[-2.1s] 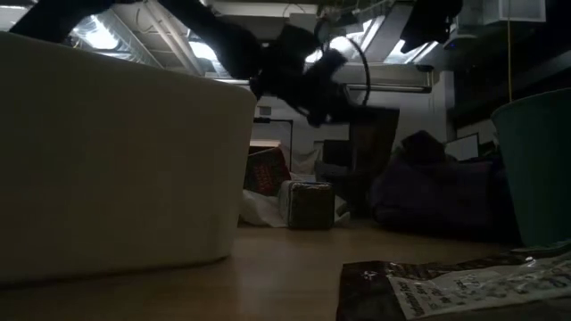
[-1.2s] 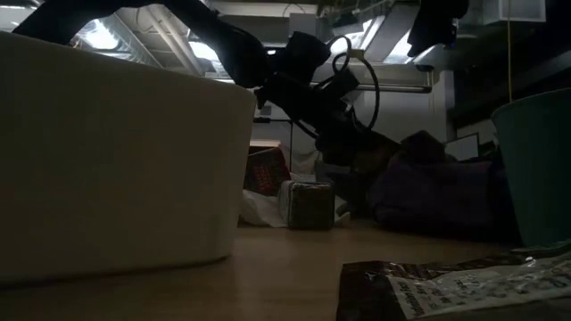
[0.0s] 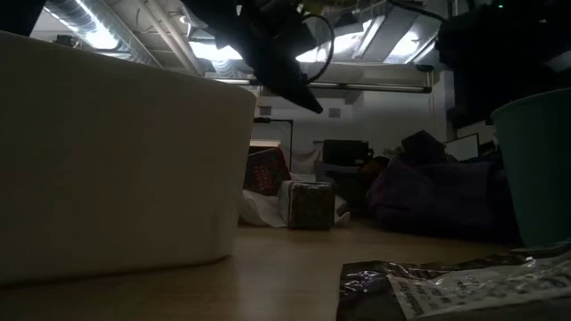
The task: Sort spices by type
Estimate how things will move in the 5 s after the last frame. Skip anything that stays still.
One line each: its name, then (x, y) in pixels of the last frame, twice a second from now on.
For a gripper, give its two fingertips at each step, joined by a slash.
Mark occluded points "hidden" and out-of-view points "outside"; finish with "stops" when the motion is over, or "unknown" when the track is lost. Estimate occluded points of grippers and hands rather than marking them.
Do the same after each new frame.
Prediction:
left gripper: (322, 111)/(319, 109) (326, 109)/(322, 106) (325, 109)/(322, 107) (317, 104)/(314, 102) (293, 87)/(289, 84) (263, 69)/(260, 67) (249, 62)/(245, 60) (249, 56)/(245, 55) (249, 51)/(244, 49) (228, 60)/(224, 58) (170, 62)/(166, 60)
right gripper: (477, 132)/(486, 129) (484, 169)/(495, 168) (487, 178)/(498, 175) (487, 177)/(497, 175) (482, 152)/(491, 150) (486, 112)/(495, 111) (504, 106)/(513, 104) (515, 135)/(524, 133) (526, 165)/(535, 163) (528, 168)/(537, 167) (528, 169)/(537, 168)

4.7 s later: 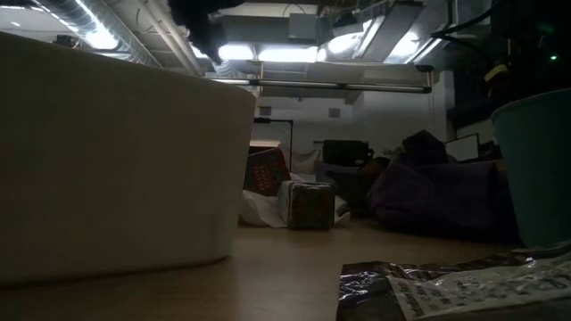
left gripper: (221, 63)/(218, 62) (144, 61)/(140, 59) (134, 59)/(129, 57) (128, 57)/(124, 55) (108, 60)/(103, 59) (98, 101)/(88, 98) (105, 137)/(90, 132) (109, 143)/(91, 138) (114, 149)/(93, 144) (120, 152)/(100, 148) (127, 154)/(112, 151)
right gripper: (528, 169)/(537, 168) (528, 169)/(537, 168) (528, 170)/(537, 168) (528, 171)/(537, 169) (531, 173)/(540, 171) (530, 160)/(539, 158) (522, 141)/(531, 139) (515, 129)/(524, 127) (508, 117)/(516, 115) (503, 111)/(512, 109) (501, 109)/(510, 107)

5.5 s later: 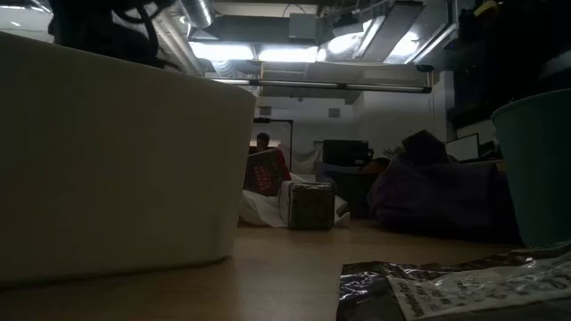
dark spice packet: hidden hidden (183, 37) (270, 15) (294, 15) (301, 23) (317, 29) (332, 34) (413, 81) (462, 109) hidden
left gripper: (134, 156)/(125, 153) (145, 93)/(138, 89) (174, 35)/(169, 30) (264, 4)/(260, 0) (288, 10)/(284, 4) (291, 22)/(288, 12) (291, 24)/(291, 8) (291, 26)/(294, 4) (288, 38)/(290, 16) (285, 45)/(288, 23) (285, 45)/(288, 23)
right gripper: (500, 107)/(509, 105) (445, 73)/(450, 57) (391, 37)/(394, 14) (344, 6)/(348, 0) (306, 12)/(310, 1) (301, 20)/(304, 8) (313, 20)/(316, 10) (326, 20)/(327, 12) (413, 68)/(416, 62) (470, 118)/(475, 114) (482, 174)/(489, 171)

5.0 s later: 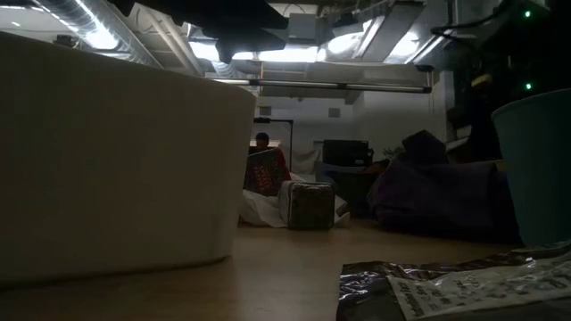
left gripper: (285, 45)/(288, 23) (285, 45)/(288, 23) (285, 45)/(288, 23) (285, 45)/(288, 23) (285, 42)/(287, 20) (280, 28)/(281, 6) (239, 49)/(236, 29) (185, 93)/(178, 81) (161, 111)/(145, 102) (128, 124)/(109, 116) (123, 138)/(101, 132)
right gripper: (482, 174)/(489, 171) (485, 179)/(493, 177) (482, 180)/(492, 178) (472, 173)/(484, 173) (466, 165)/(479, 167) (478, 152)/(489, 153) (476, 143)/(486, 143) stops

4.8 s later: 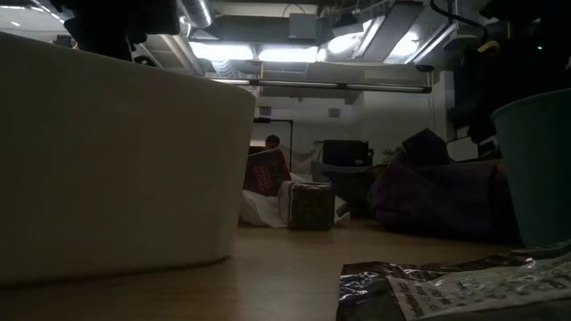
left gripper: (120, 129)/(98, 123) (128, 152)/(106, 145) (138, 174)/(116, 168) (143, 183)/(120, 177) (124, 149)/(102, 142) (85, 118)/(62, 111) (54, 140)/(36, 134) (45, 158)/(28, 152) (41, 171)/(23, 165) (44, 174)/(26, 168) (48, 152)/(30, 146)

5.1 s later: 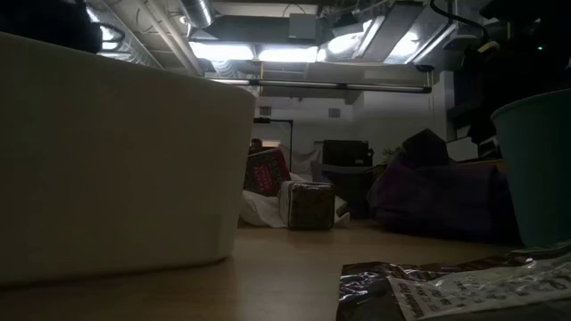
whitish spice bag: hidden hidden hidden hidden hidden hidden hidden hidden (210, 71) (173, 40) (145, 43)
left gripper: (49, 147)/(31, 141) (104, 85)/(91, 70) (161, 61)/(163, 29) (161, 119)/(144, 119) (170, 151)/(153, 151) (193, 160)/(180, 159) (201, 132)/(191, 131) (208, 105)/(201, 103) (201, 61)/(195, 56) (165, 24)/(159, 19) (138, 34)/(132, 29)

